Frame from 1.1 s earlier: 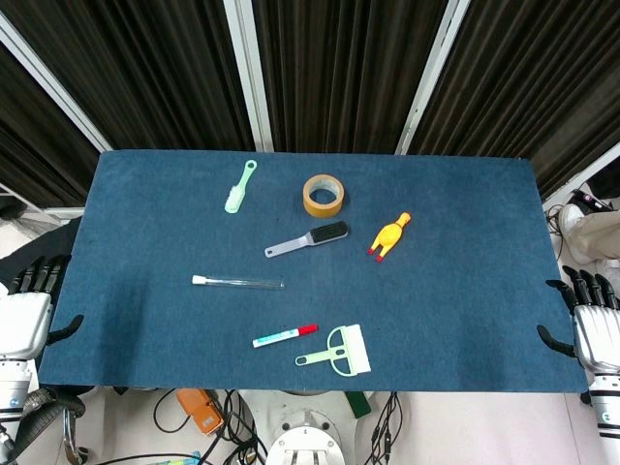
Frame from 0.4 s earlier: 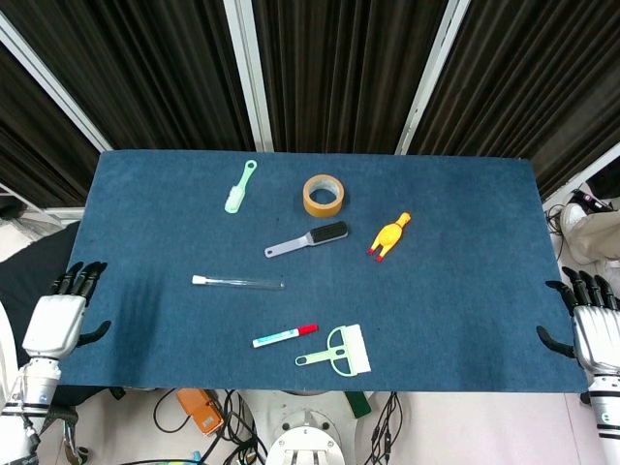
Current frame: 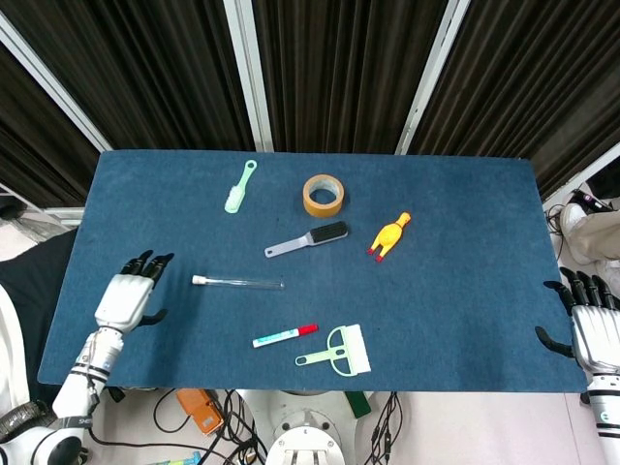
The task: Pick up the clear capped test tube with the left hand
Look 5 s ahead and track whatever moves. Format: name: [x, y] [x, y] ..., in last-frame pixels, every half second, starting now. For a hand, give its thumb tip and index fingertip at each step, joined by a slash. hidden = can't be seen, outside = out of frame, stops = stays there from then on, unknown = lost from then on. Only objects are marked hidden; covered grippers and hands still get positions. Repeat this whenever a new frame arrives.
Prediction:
clear capped test tube: [238, 282] [238, 282] [238, 282] [238, 282] [238, 281] [236, 280] [236, 280] [236, 280] [234, 277] [233, 265] [232, 253]
left robot hand: [166, 311]/[173, 254] [207, 304]/[217, 261] [227, 299]/[234, 268] [237, 297]/[246, 272] [241, 288]/[248, 272] [239, 287]/[246, 272] [239, 287]/[246, 272] [239, 286]/[245, 272] [238, 284]/[243, 269] [240, 272]/[246, 258] [237, 260]/[245, 246]

